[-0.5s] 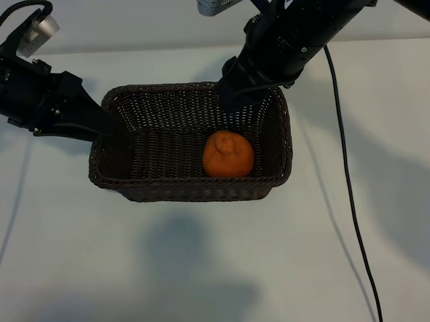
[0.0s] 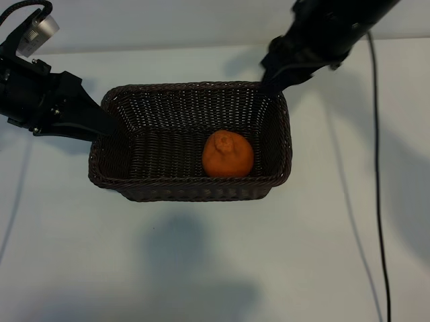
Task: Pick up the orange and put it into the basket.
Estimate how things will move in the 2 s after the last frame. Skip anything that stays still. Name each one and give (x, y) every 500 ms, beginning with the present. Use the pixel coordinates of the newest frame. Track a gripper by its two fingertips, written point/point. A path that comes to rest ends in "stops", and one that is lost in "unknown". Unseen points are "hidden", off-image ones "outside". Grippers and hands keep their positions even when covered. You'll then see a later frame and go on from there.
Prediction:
robot's right gripper: (266, 90)/(289, 78) (304, 64)/(326, 53) (310, 88)/(329, 75) stops

